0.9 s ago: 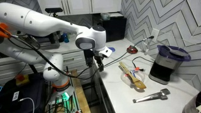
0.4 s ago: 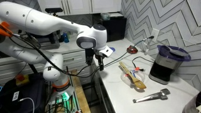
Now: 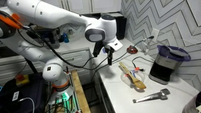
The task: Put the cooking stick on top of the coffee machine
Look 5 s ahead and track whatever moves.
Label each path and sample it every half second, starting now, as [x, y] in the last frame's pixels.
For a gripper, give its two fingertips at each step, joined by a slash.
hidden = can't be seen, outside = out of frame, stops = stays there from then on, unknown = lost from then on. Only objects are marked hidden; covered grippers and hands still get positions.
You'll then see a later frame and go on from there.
wooden spatula: [133, 77] [133, 77] [133, 77] [133, 77] [133, 75] [138, 61] [143, 46] [151, 40] [159, 38] [168, 37] [177, 36]
gripper: [110, 65]/[111, 57] [119, 70]/[123, 62] [121, 73]/[127, 68] [124, 74]/[132, 72] [127, 74]/[130, 74] [130, 67]/[132, 66] [134, 48]/[136, 46] [148, 37]/[151, 34] [151, 38]/[154, 35] [165, 37]/[169, 35] [169, 35]/[172, 33]

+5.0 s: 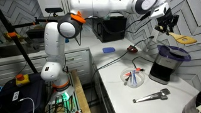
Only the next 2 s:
wooden spatula: [177, 36] [178, 41] [179, 46] [178, 50] [175, 55]
gripper: [169, 35]/[172, 33] [170, 36]/[174, 34] [171, 43]/[174, 42] [171, 47]/[175, 46] [170, 50]/[177, 48]

